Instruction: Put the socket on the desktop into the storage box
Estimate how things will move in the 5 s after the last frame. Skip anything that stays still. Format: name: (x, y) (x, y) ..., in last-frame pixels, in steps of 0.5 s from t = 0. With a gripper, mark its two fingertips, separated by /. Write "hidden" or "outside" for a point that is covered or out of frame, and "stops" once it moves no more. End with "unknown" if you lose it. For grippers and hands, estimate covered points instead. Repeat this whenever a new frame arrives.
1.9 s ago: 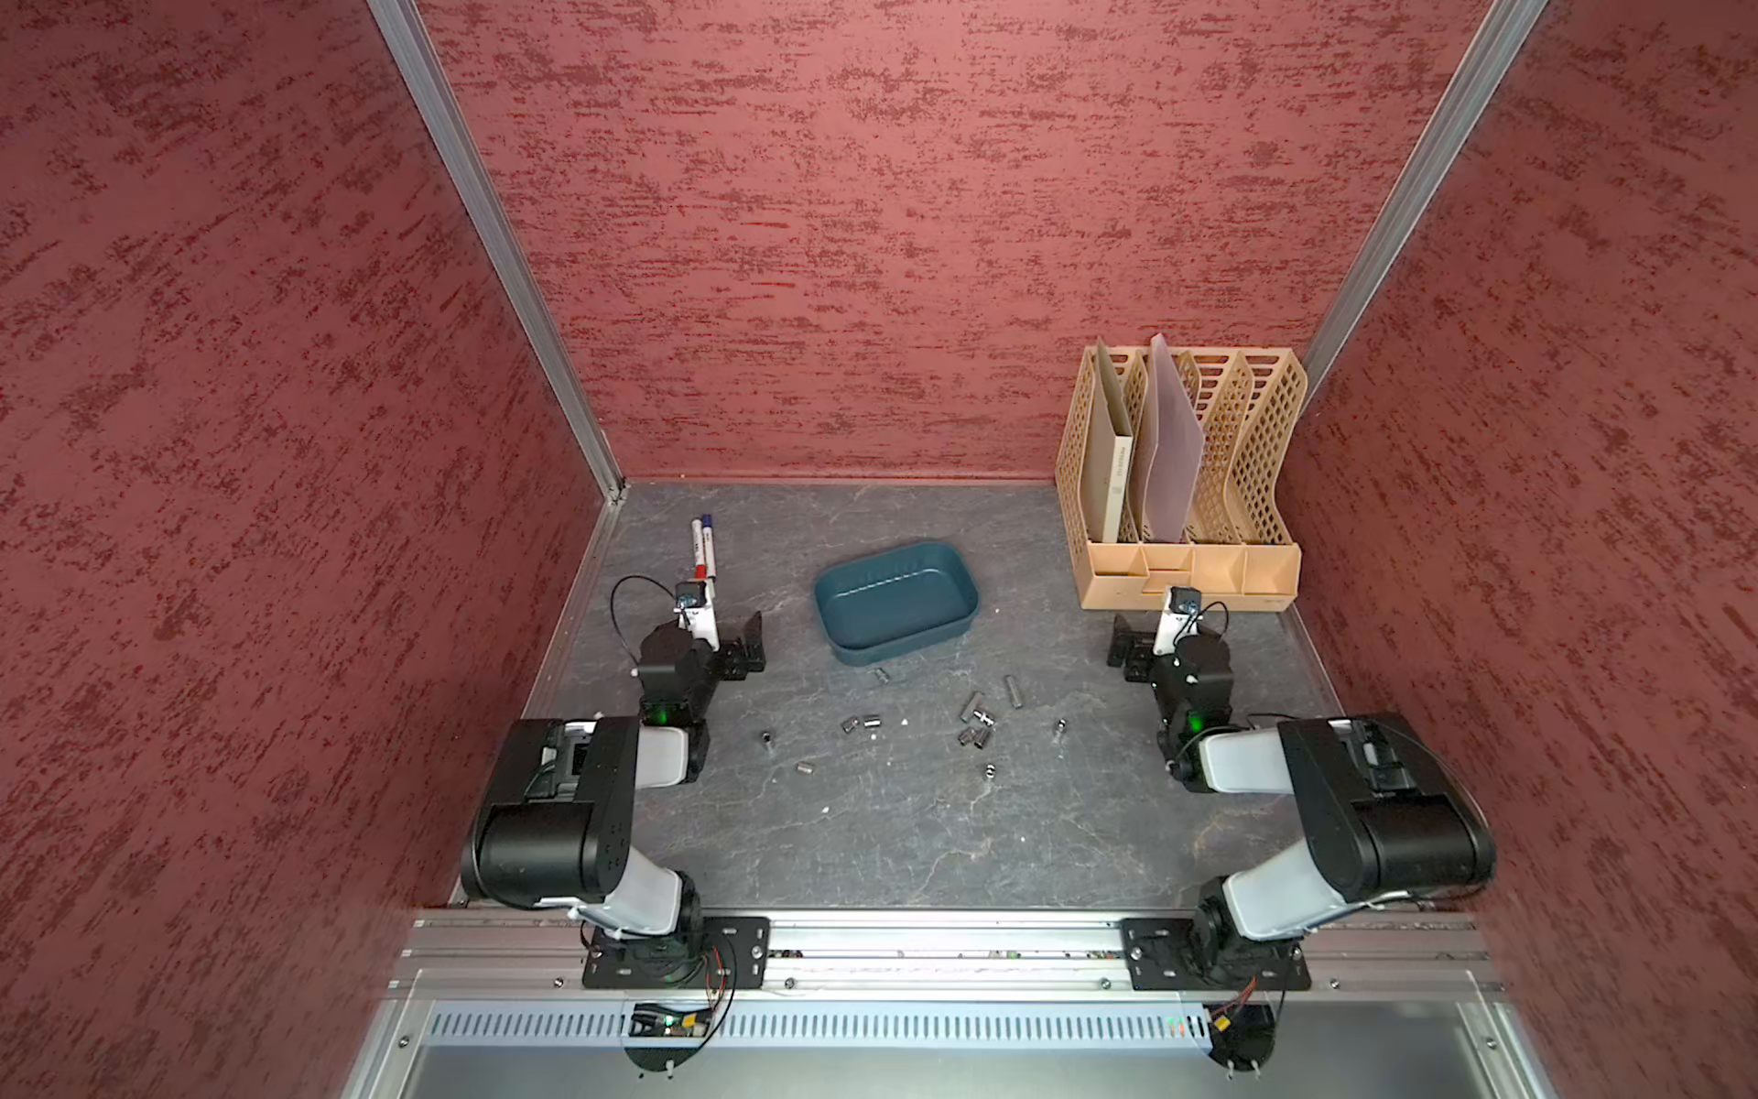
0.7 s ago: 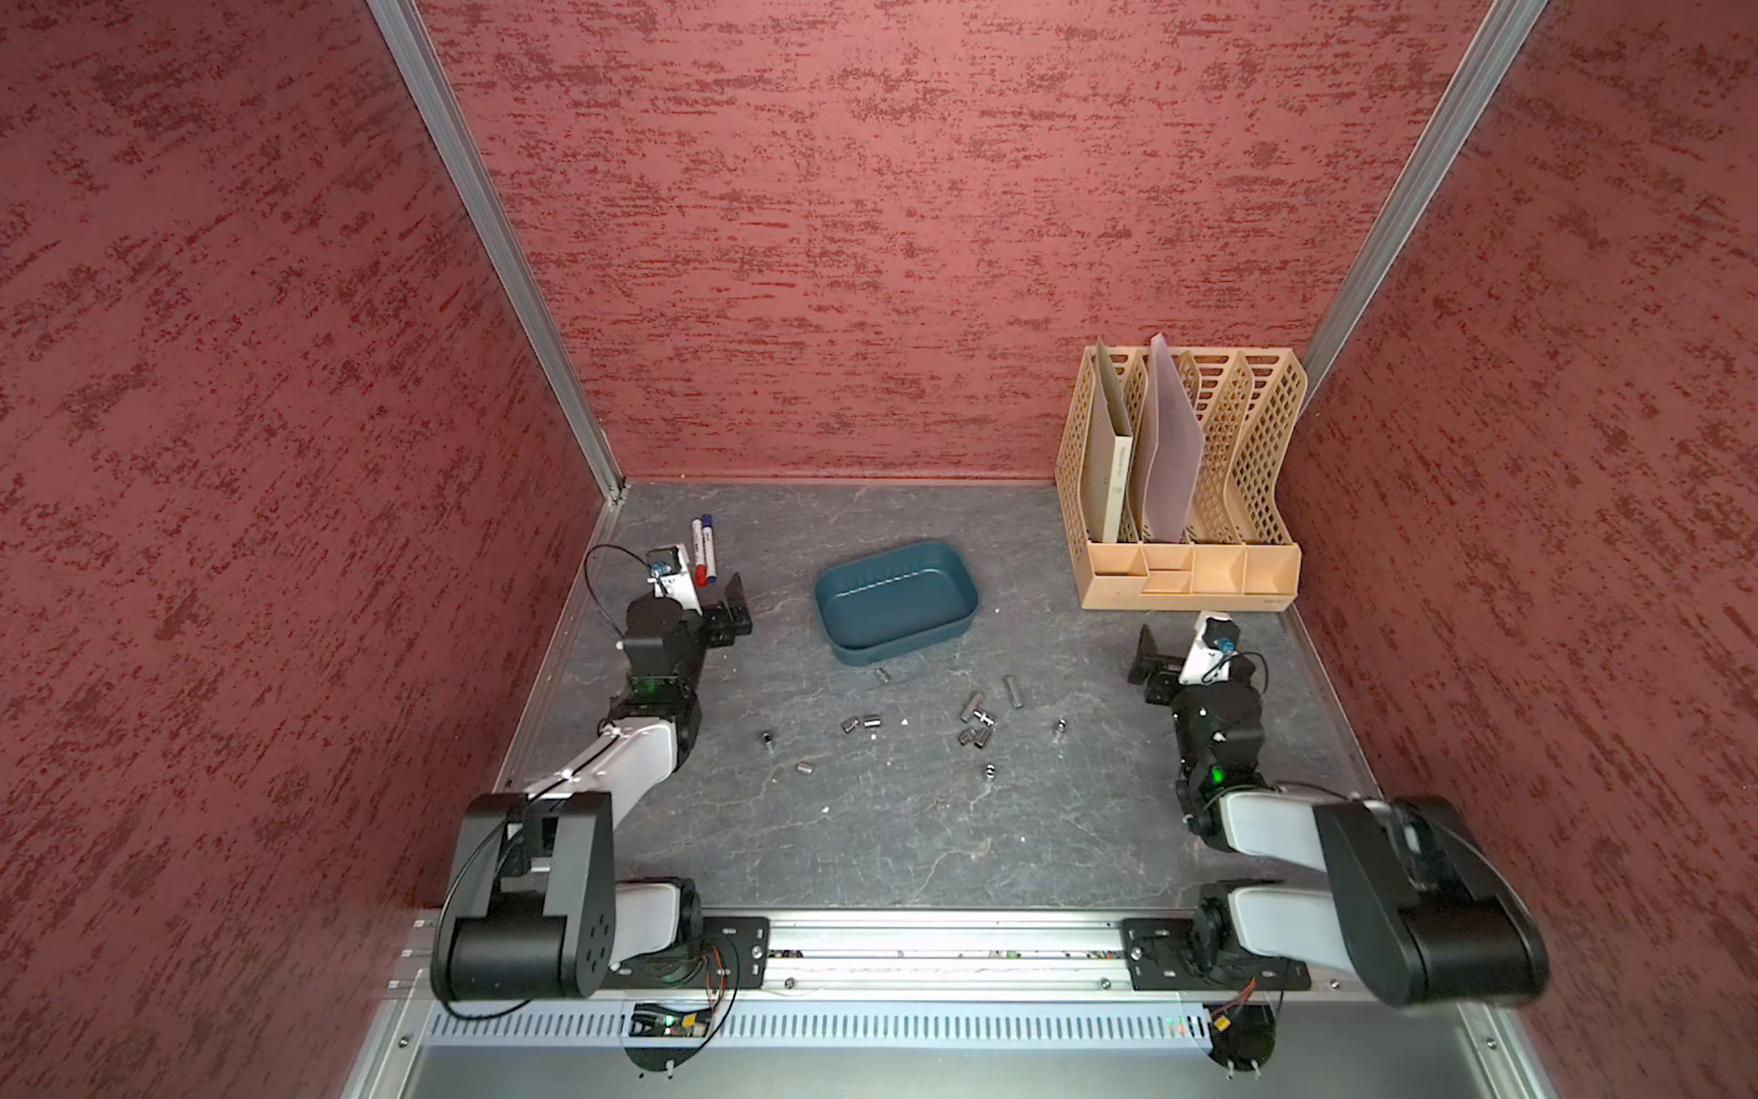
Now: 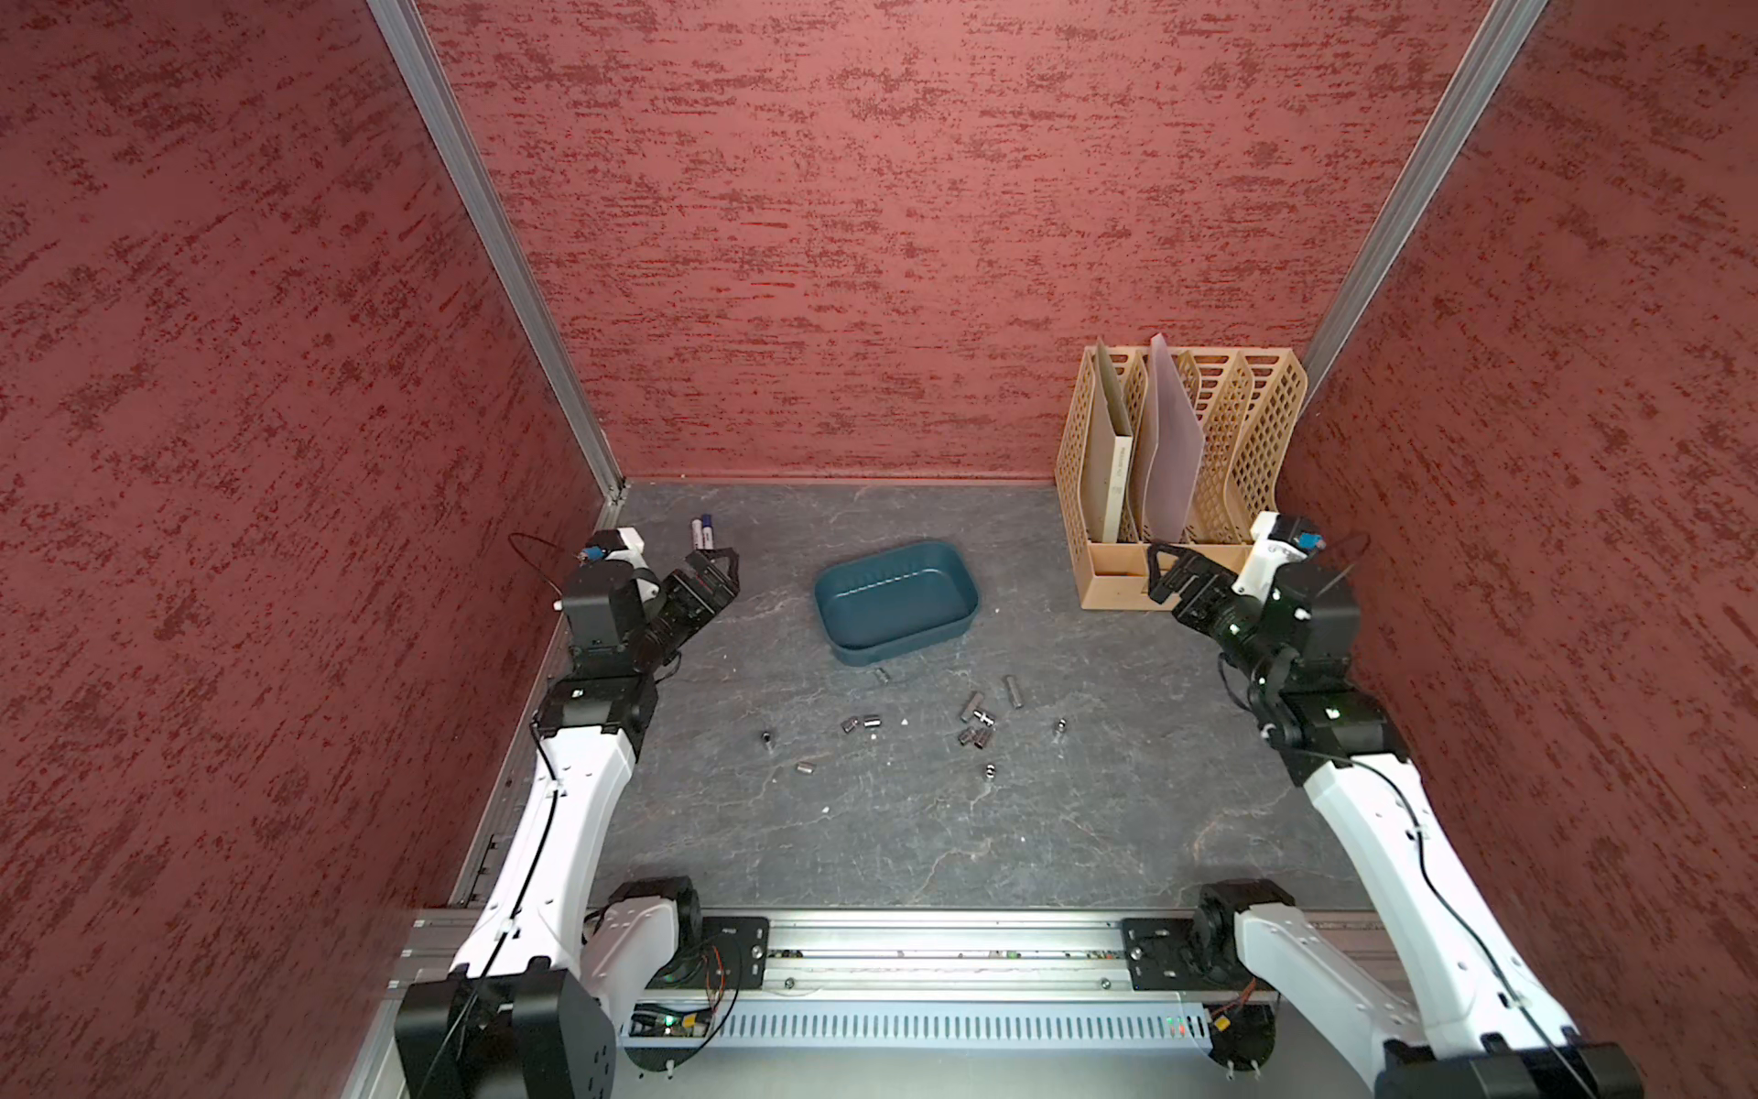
robot's left gripper: (691, 594)/(735, 554) (788, 657)/(836, 630) (848, 712)/(898, 698) (862, 724)/(914, 712) (863, 729)/(915, 718) (865, 733)/(916, 721) (861, 730)/(912, 717) (810, 710)/(859, 685) (787, 714)/(835, 685) (781, 731)/(829, 699) (777, 736)/(825, 703)
robot's right gripper: (1151, 547)/(1206, 576) (1098, 618)/(1146, 639) (1053, 664)/(1097, 674) (1053, 698)/(1090, 704) (1053, 727)/(1086, 732) (1054, 729)/(1070, 732) (1048, 714)/(1059, 716) (989, 625)/(999, 626) (950, 596)/(959, 596) (943, 608)/(952, 609) (938, 609)/(960, 611)

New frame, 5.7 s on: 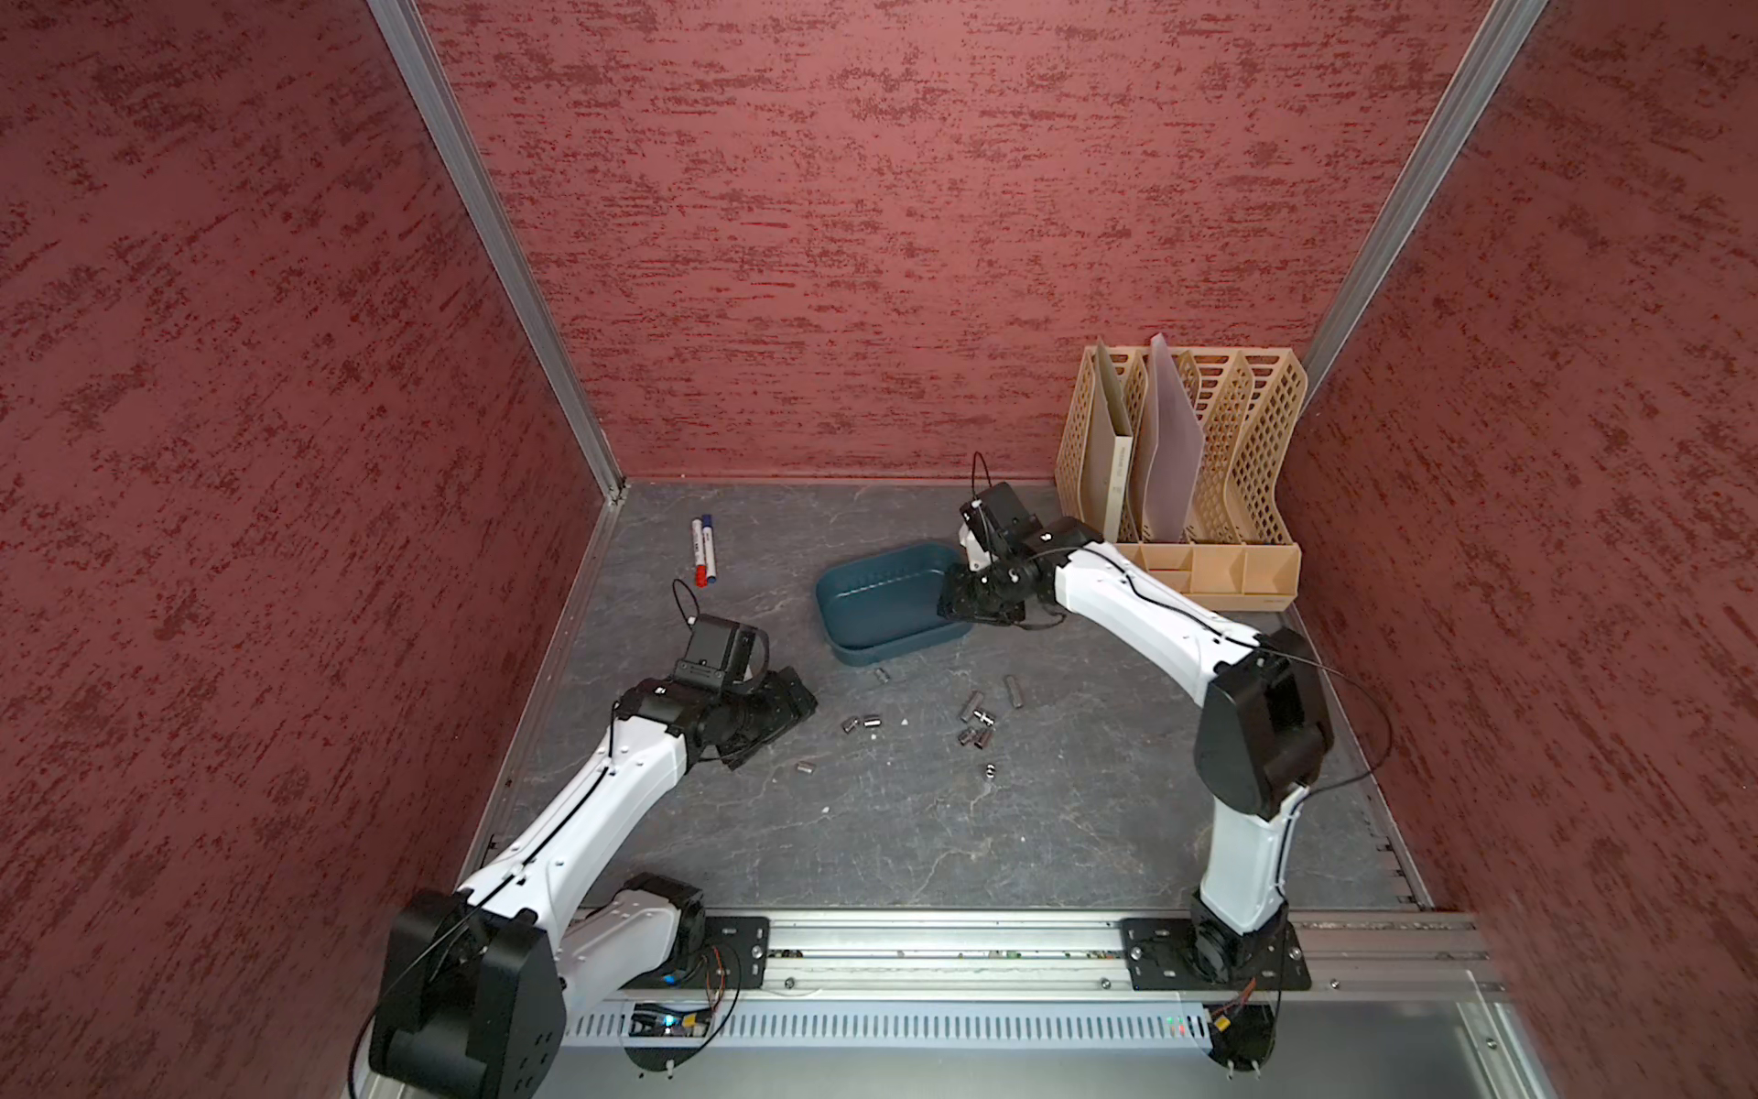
robot's left gripper: (767, 736)/(814, 703) (767, 736)/(812, 707) (759, 743)/(799, 718) (760, 741)/(787, 726) (761, 741)/(778, 732) (764, 740)/(775, 735) (795, 685)/(806, 680) (844, 625)/(855, 620) (861, 620)/(870, 616) (857, 628)/(867, 624) (849, 630)/(877, 621)
robot's right gripper: (939, 611)/(966, 614) (921, 688)/(948, 681) (892, 734)/(916, 718) (884, 732)/(908, 717) (883, 730)/(907, 716) (886, 737)/(911, 723) (895, 728)/(921, 715) (912, 703)/(941, 696) (921, 696)/(950, 690) (924, 700)/(954, 694) (932, 701)/(963, 696)

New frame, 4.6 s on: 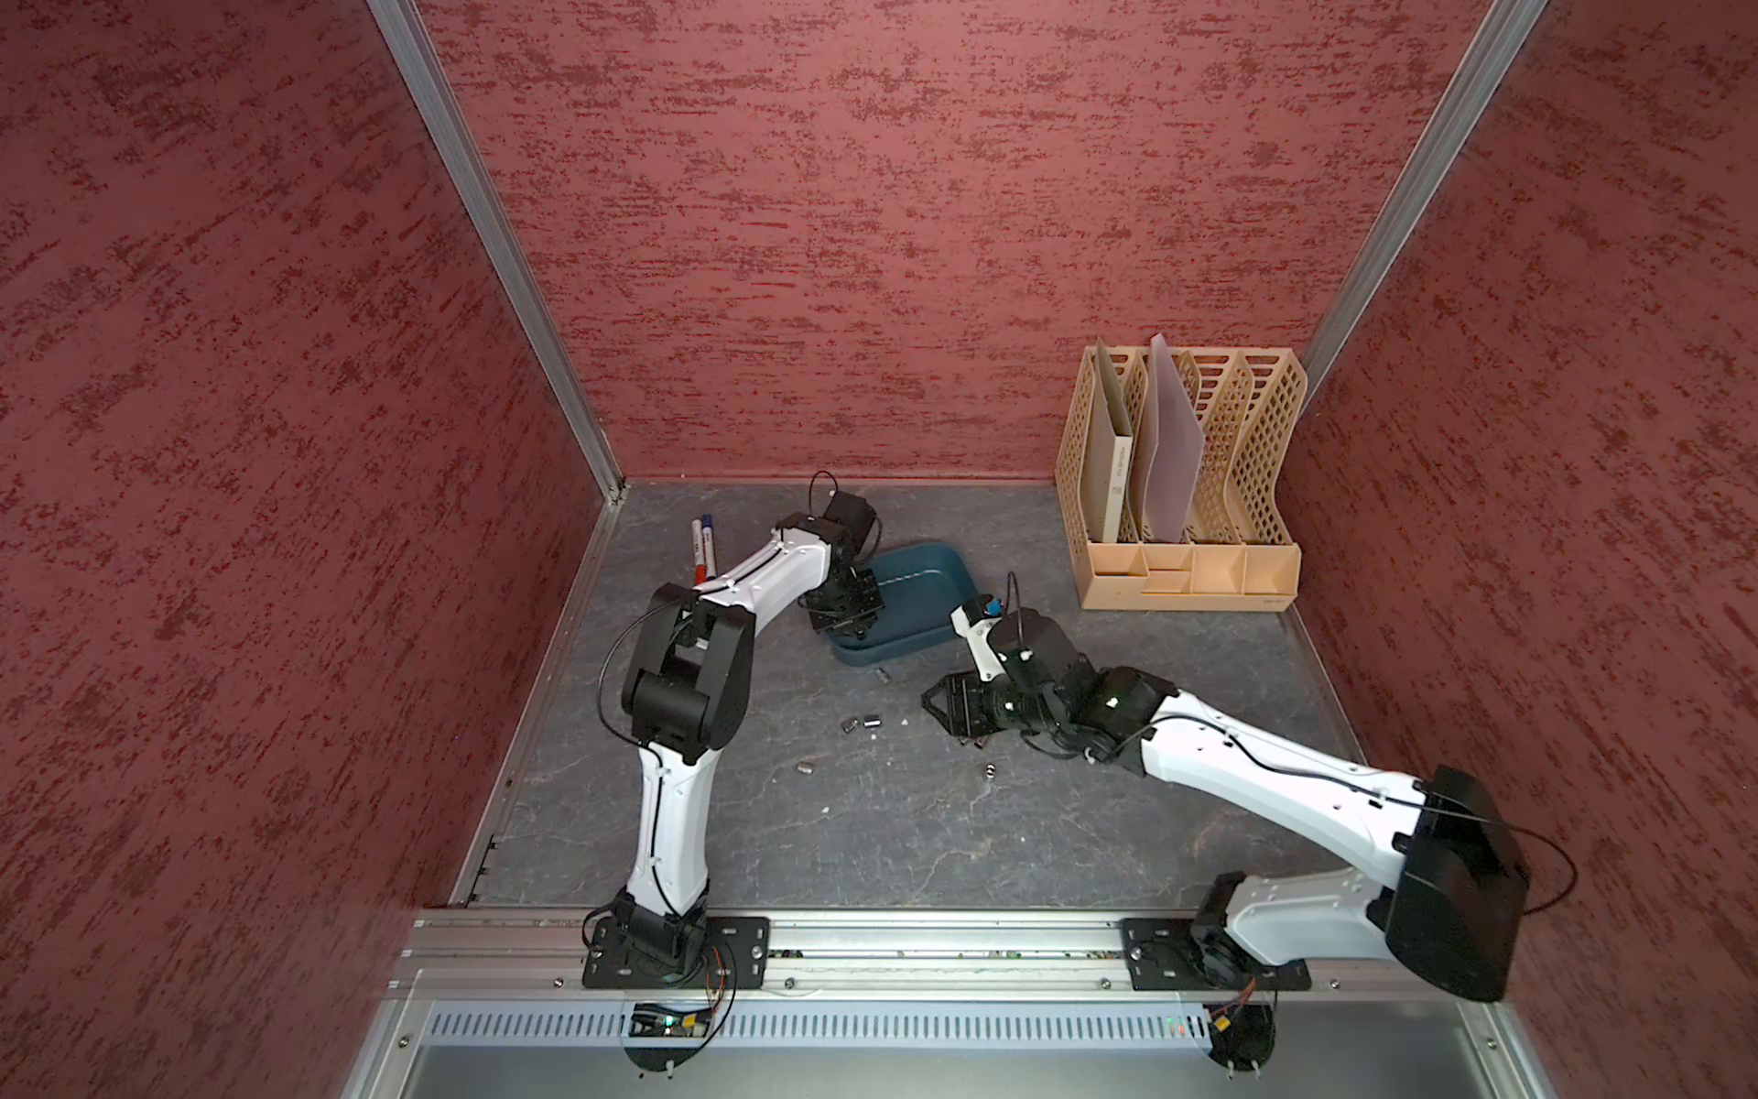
robot's left gripper: (854, 630)/(869, 625) (849, 624)/(878, 613) (863, 622)/(899, 609) (889, 675)/(924, 664) (908, 720)/(943, 712) (904, 737)/(939, 730) (903, 738)/(937, 729) (901, 739)/(936, 731) (900, 739)/(935, 731) (899, 742)/(933, 733) (886, 729)/(922, 717)
robot's right gripper: (924, 700)/(954, 694) (934, 701)/(965, 696) (953, 696)/(984, 694) (989, 689)/(1022, 691) (1014, 685)/(1048, 690) (1007, 678)/(1037, 682) stops

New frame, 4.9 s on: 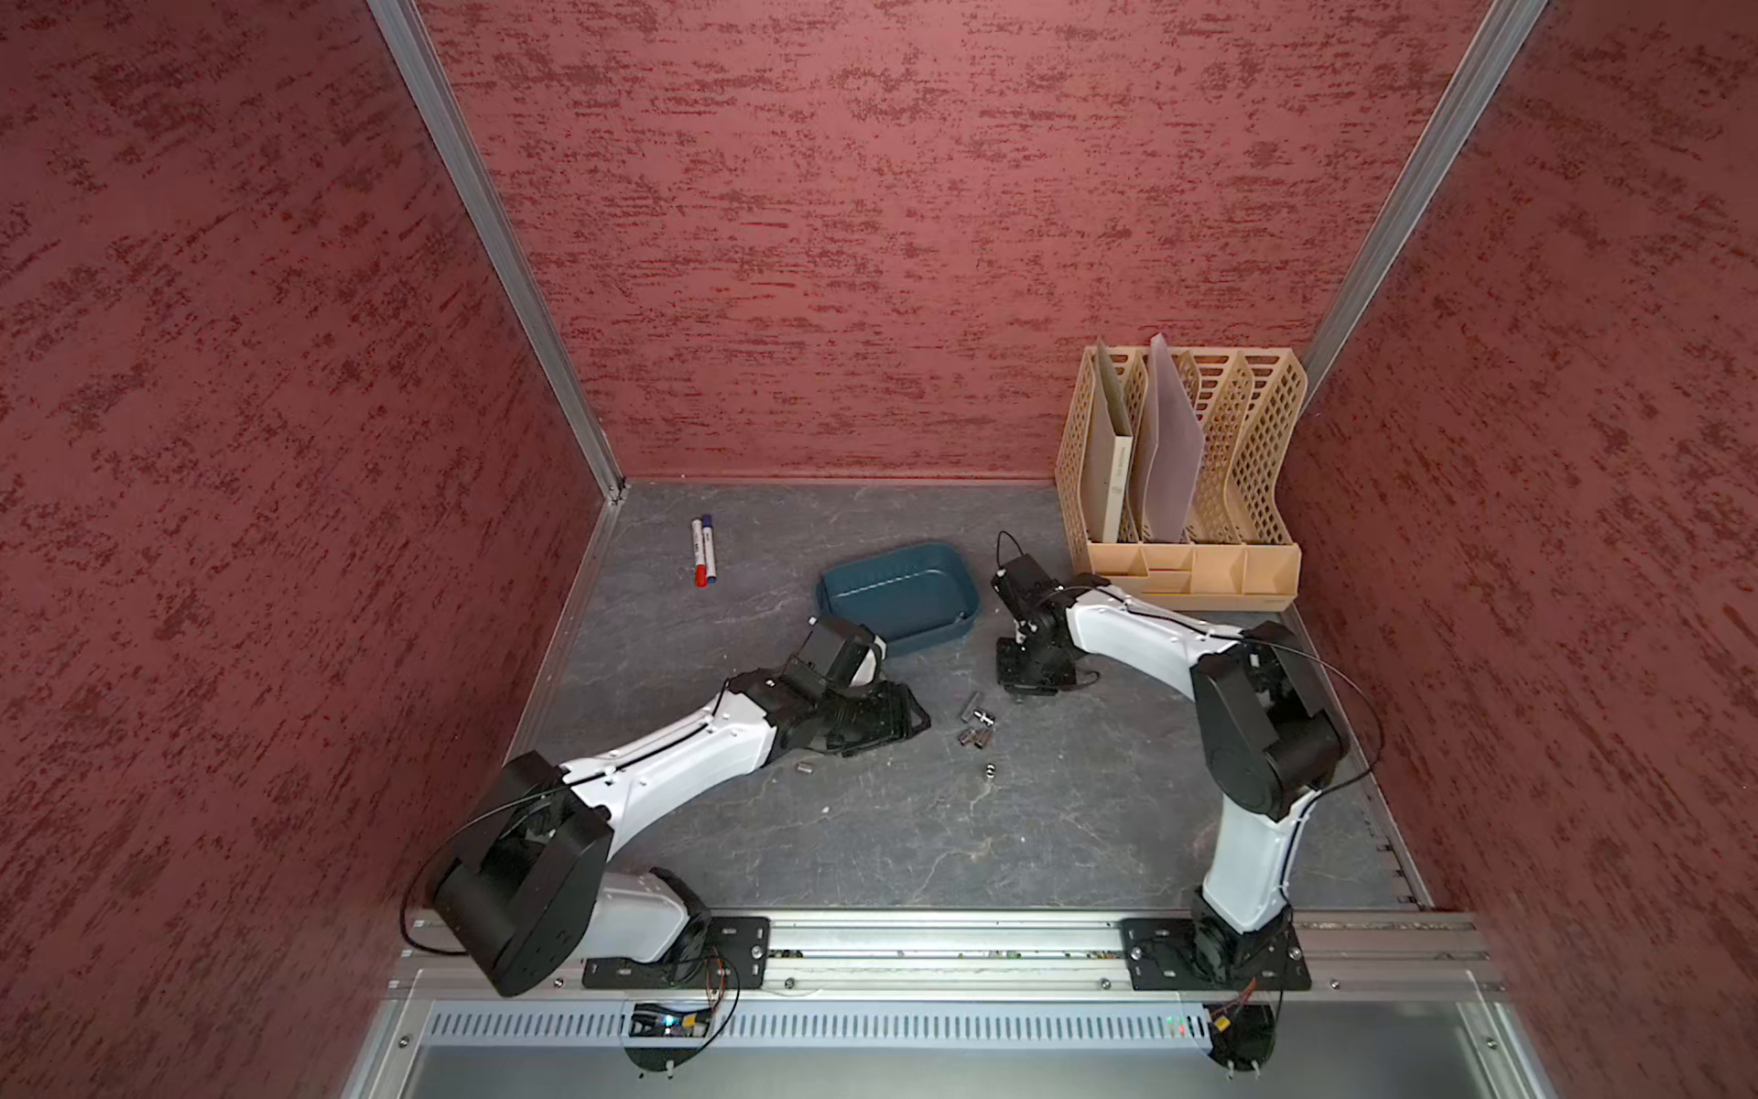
long silver socket: (1014, 687) hidden hidden hidden hidden hidden (916, 613) stops
robot's left gripper: (892, 734)/(928, 723) (851, 712)/(886, 695) (815, 705)/(849, 683) (804, 714)/(837, 692) (804, 721)/(838, 697) (803, 725)/(837, 701) (803, 727)/(837, 703) (805, 732)/(840, 707) (842, 731)/(880, 711) (876, 746)/(916, 732) (880, 768)/(921, 755)
robot's right gripper: (1014, 689)/(1025, 689) (998, 632)/(1009, 633) (961, 593)/(972, 594) (938, 589)/(948, 590) (930, 600)/(940, 601) (930, 603)/(946, 605) (928, 602)/(948, 604) (938, 592)/(962, 594) (977, 630)/(1004, 632) (998, 696)/(1028, 696) (991, 738)/(1023, 737)

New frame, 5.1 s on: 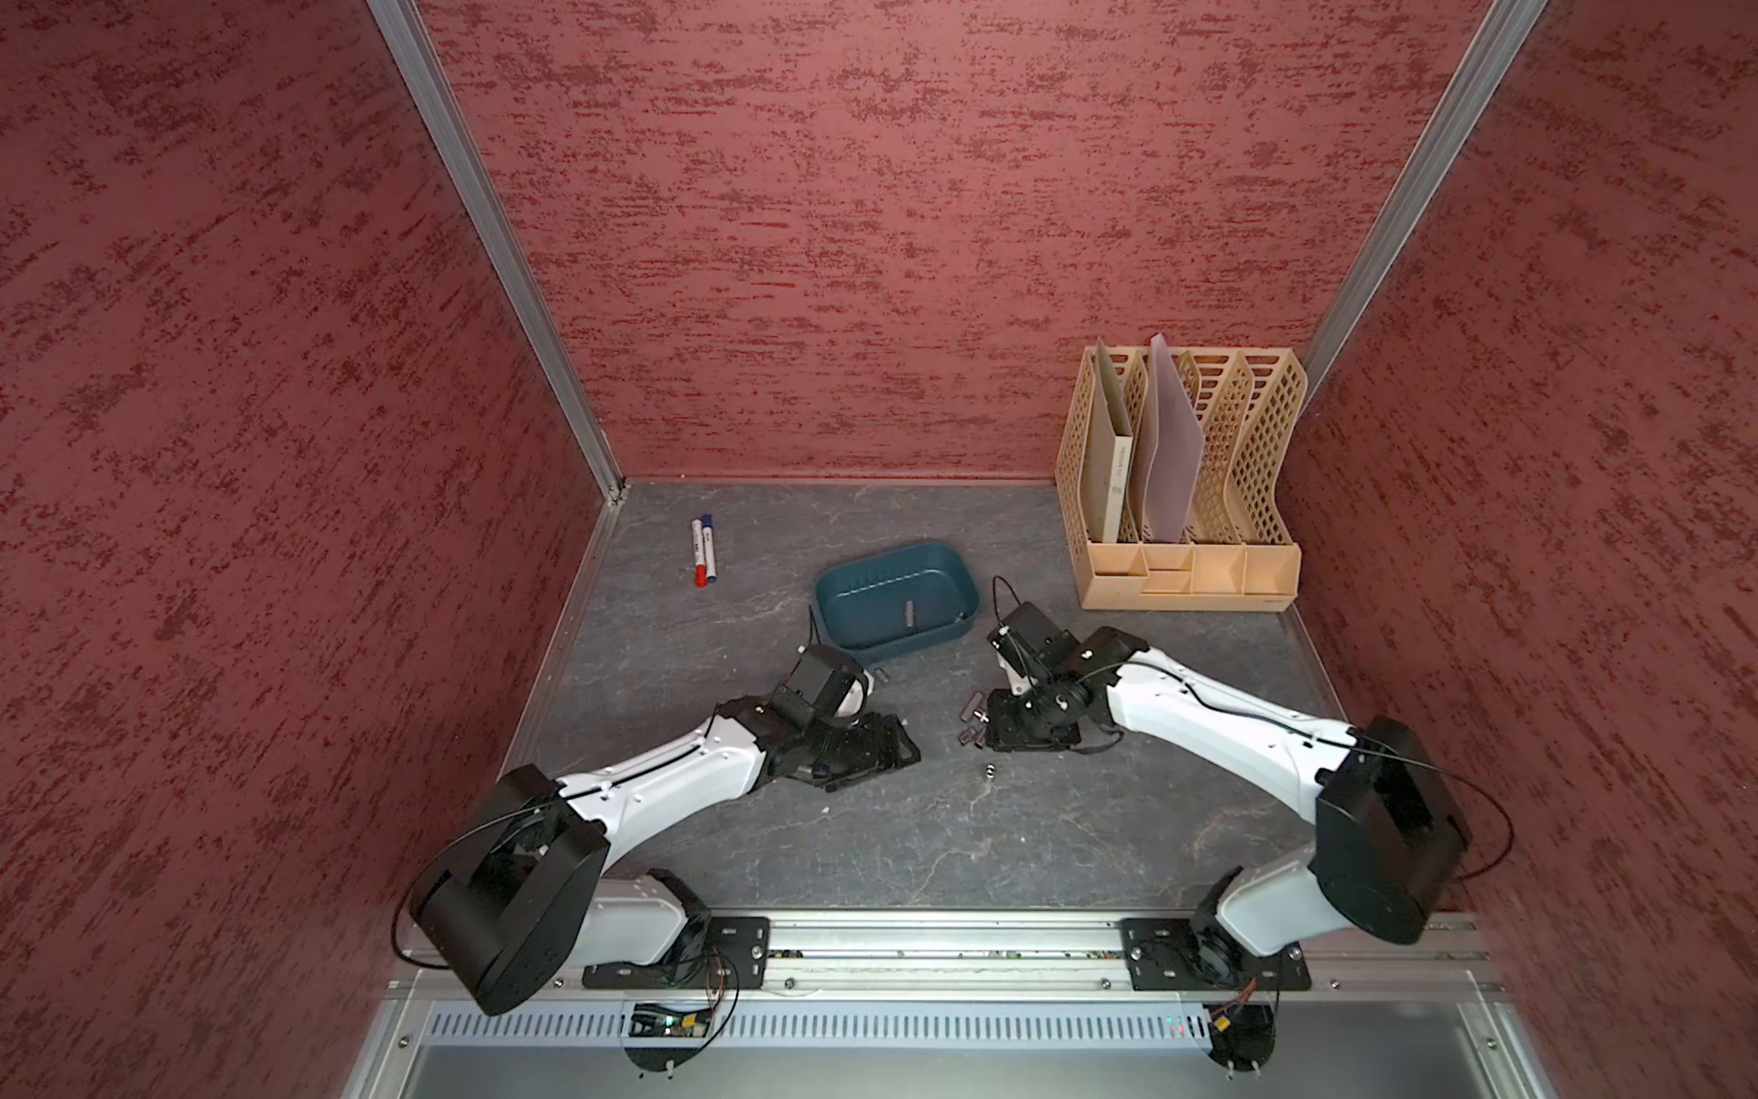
robot's left gripper: (878, 772)/(919, 758) (873, 781)/(914, 767) (872, 783)/(912, 767) (870, 784)/(910, 769) (868, 782)/(909, 767) (865, 761)/(904, 742) (844, 723)/(880, 699) (824, 697)/(859, 670) (815, 681)/(850, 653) (816, 681)/(850, 651) (813, 704)/(846, 675)
robot's right gripper: (988, 742)/(1019, 741) (981, 764)/(1009, 763) (980, 772)/(1002, 771) (980, 773)/(996, 772) (982, 771)/(993, 770) (972, 747)/(983, 746) (946, 681)/(957, 681) (935, 630)/(945, 630) (925, 605)/(934, 606) stops

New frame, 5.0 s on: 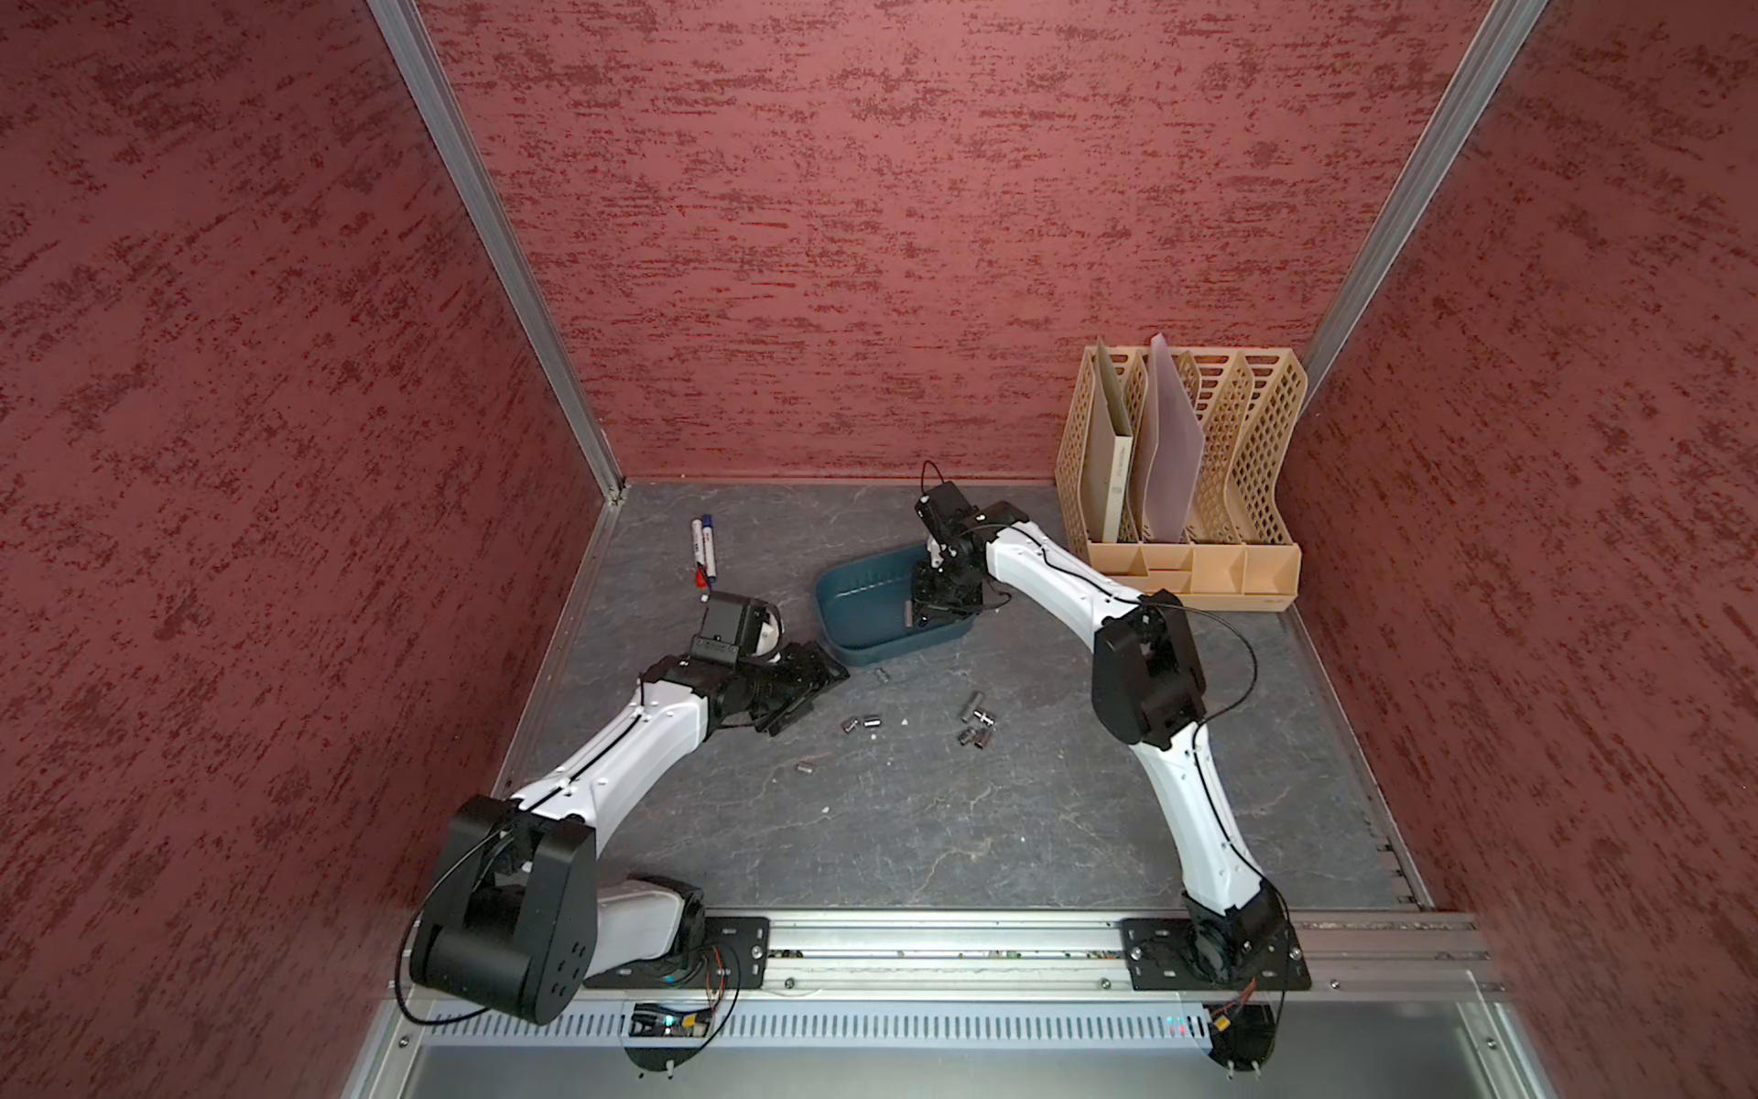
robot's left gripper: (813, 704)/(846, 675) (810, 704)/(844, 674) (809, 718)/(846, 690) (847, 712)/(887, 692) (887, 709)/(927, 695) (938, 701)/(977, 696) (953, 708)/(986, 710) (954, 712)/(979, 716) (955, 711)/(975, 715) stops
robot's right gripper: (922, 610)/(934, 612) (919, 610)/(937, 613) (926, 594)/(950, 599) (974, 649)/(1000, 654) (1002, 688)/(1029, 693) (1031, 726)/(1058, 734) (1050, 734)/(1077, 744) (1052, 738)/(1079, 749) stops

